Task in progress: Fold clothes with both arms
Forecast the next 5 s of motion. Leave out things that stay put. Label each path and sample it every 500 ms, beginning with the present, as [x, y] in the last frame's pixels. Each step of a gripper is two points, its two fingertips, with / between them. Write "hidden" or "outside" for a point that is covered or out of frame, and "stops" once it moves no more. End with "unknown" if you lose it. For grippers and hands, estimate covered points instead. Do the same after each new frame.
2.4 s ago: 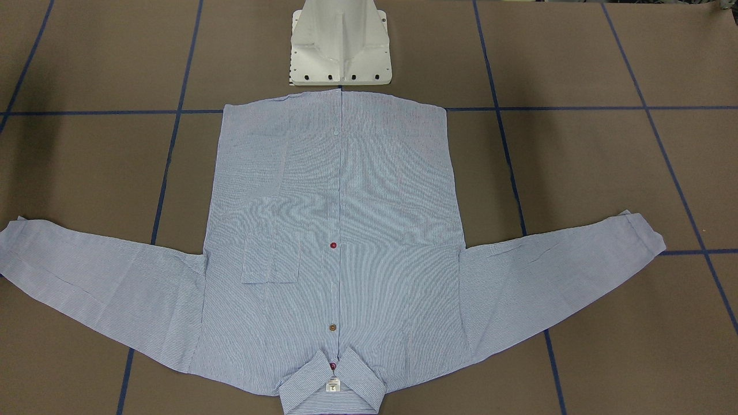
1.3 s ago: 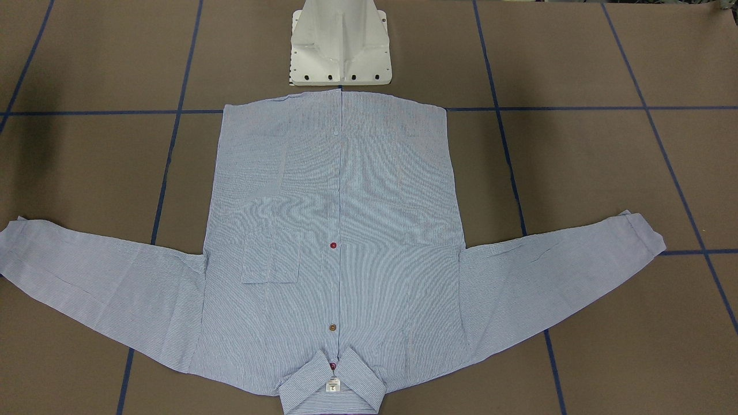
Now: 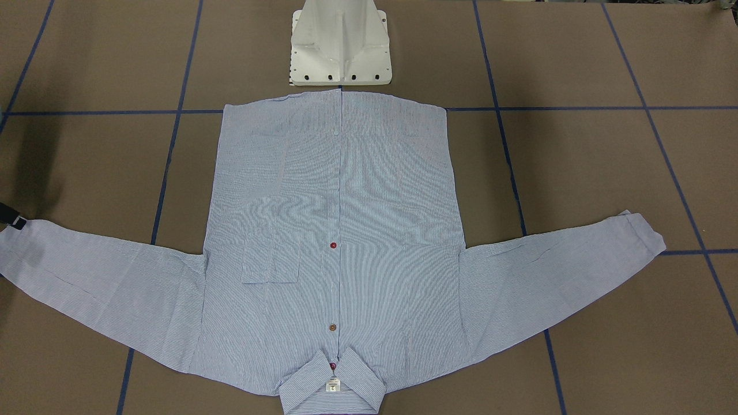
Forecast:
blue striped shirt: [334, 256] [334, 256] [334, 256] [335, 256] [340, 256] [356, 255] [365, 254] stops
robot's left gripper: outside outside outside outside outside outside outside outside outside outside outside/[710, 179]
robot's right gripper: [23, 225]/outside [25, 225]/[0, 217] [16, 221]/[15, 221] [26, 222]/[26, 222] [86, 251]/[85, 251] [249, 255]/[249, 255] [373, 253]/[373, 253] [398, 249]/[397, 249] [412, 243]/[412, 243] [435, 239]/[413, 237] [435, 243]/[390, 237]

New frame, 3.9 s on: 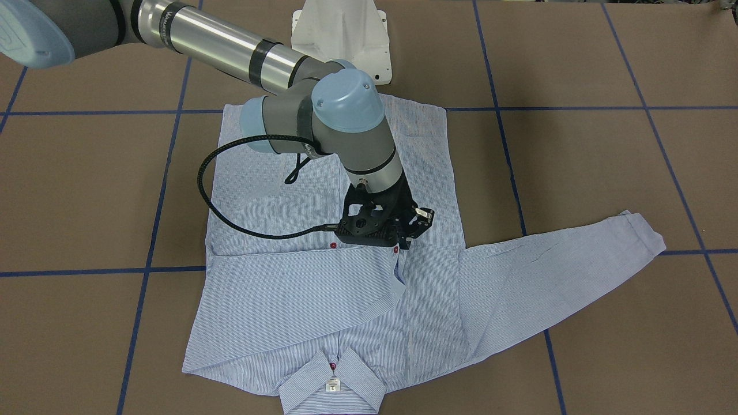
blue striped shirt: [369, 254] [369, 254] [369, 254] [369, 254] [369, 254] [369, 254] [369, 254] [368, 254] [367, 254] [360, 253] [350, 252]
robot's left gripper: outside outside outside/[722, 163] [700, 210]/[669, 209] [664, 223]/[640, 226] [654, 227]/[641, 229] [649, 226]/[637, 228] [647, 226]/[640, 227] [628, 227]/[628, 227] [562, 253]/[561, 253] [438, 259]/[438, 259]
robot's right gripper: [407, 246]/[406, 246] [428, 240]/[416, 239] [443, 239]/[401, 234] [385, 247]/[343, 238] [356, 238]/[316, 230] [351, 237]/[311, 229] [350, 236]/[310, 228] [349, 237]/[309, 228] [303, 236]/[264, 225] [207, 254]/[171, 238] [117, 258]/[80, 243]

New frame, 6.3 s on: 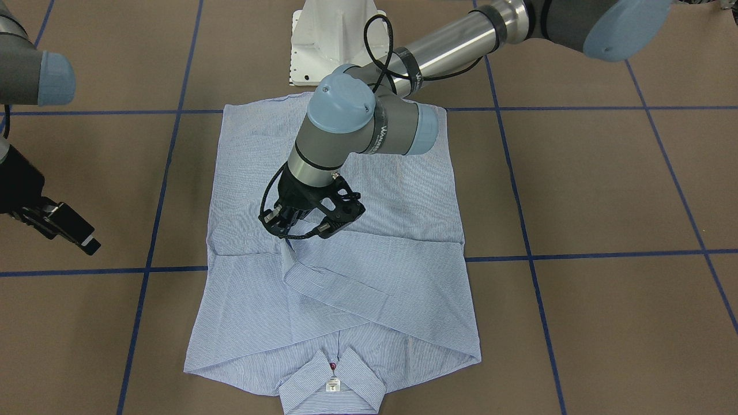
robot's left gripper: [279, 235]/[279, 235] [269, 238]/[268, 239] [267, 228]/[248, 238] [297, 201]/[270, 211] [369, 164]/[346, 161] [424, 159]/[391, 151] [441, 164]/[408, 157] stops
robot's right gripper: [95, 250]/[58, 236] [91, 248]/[53, 235] [90, 244]/[52, 230] [138, 195]/[104, 183] [209, 127]/[180, 114] [235, 95]/[213, 82] [235, 102]/[218, 89] [235, 109]/[219, 97] [236, 111]/[220, 98] [236, 111]/[222, 101] [232, 111]/[224, 105]

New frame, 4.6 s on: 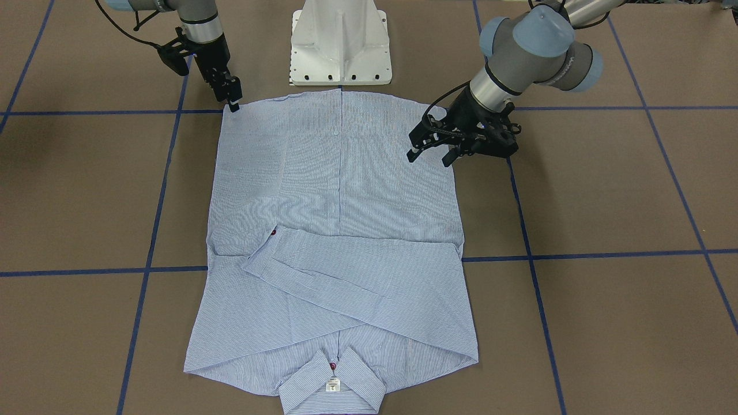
robot's left gripper: [442, 165]/[409, 160] [442, 165]/[409, 160] [441, 164]/[409, 159] [448, 163]/[417, 163] [443, 139]/[414, 145] [457, 121]/[432, 128] [454, 113]/[431, 120] [450, 112]/[430, 118] [446, 112]/[432, 117] [439, 113]/[439, 113] [438, 97]/[437, 97]
robot's right gripper: [236, 111]/[222, 101] [232, 111]/[225, 106] [229, 108]/[229, 108] [229, 106]/[229, 105] [228, 105]/[228, 105] [227, 106]/[227, 106] [227, 106]/[227, 106] [227, 106]/[227, 106] [227, 106]/[227, 106] [227, 105]/[227, 105] [224, 100]/[224, 100]

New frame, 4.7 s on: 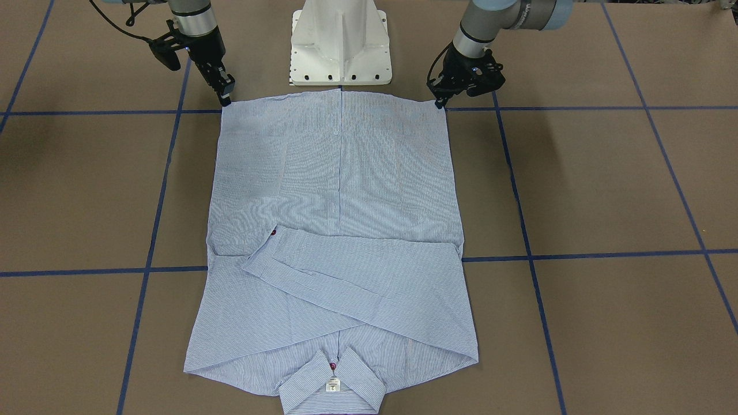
blue striped shirt: [336, 248] [335, 242] [334, 240] [334, 245] [335, 255] [335, 277] [336, 290] [337, 296] [338, 301] stops
robot's left gripper: [438, 108]/[437, 108] [437, 86]/[437, 86] [441, 98]/[441, 98] [462, 109]/[462, 109] [464, 124]/[464, 124] [470, 176]/[470, 176] [474, 229]/[474, 229] [484, 284]/[483, 285] [483, 322]/[483, 322] [481, 339]/[480, 339] [491, 340]/[478, 349]
robot's right gripper: [227, 105]/[227, 105] [220, 94]/[220, 94] [205, 107]/[205, 107] [198, 115]/[198, 115] [194, 125]/[194, 125] [190, 175]/[190, 175] [177, 240]/[177, 240] [173, 288]/[173, 288] [179, 313]/[179, 313] [183, 342]/[183, 342] [188, 368]/[184, 352]

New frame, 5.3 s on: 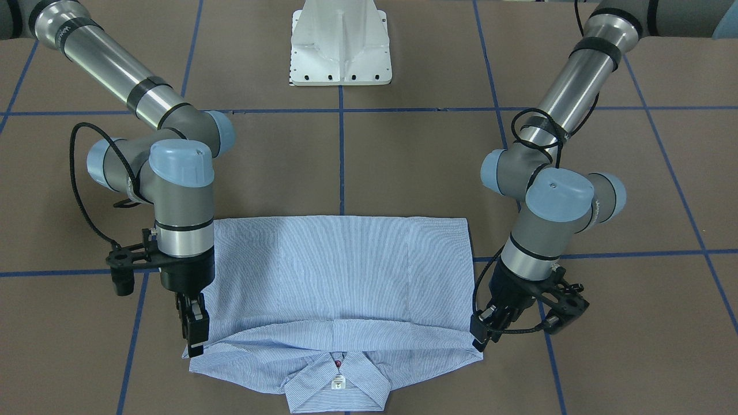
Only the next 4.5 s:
blue striped shirt: [338, 304] [338, 304] [338, 304] [338, 304] [336, 301] [328, 290] [304, 239] [290, 195] [286, 168] [284, 152]
robot's left gripper: [492, 340]/[478, 349] [498, 326]/[485, 333] [501, 321]/[487, 328] [500, 321]/[487, 327] [501, 320]/[488, 327] [501, 319]/[488, 326] [493, 301]/[480, 306] [476, 238]/[464, 241] [445, 169]/[433, 172] [416, 159]/[403, 165]
robot's right gripper: [195, 356]/[189, 339] [223, 259]/[213, 245] [227, 228]/[216, 214] [223, 231]/[212, 217] [218, 232]/[213, 224] [218, 216]/[218, 216] [227, 126]/[227, 126] [247, 38]/[246, 37] [252, 49]/[234, 32] [229, 142]/[207, 117]

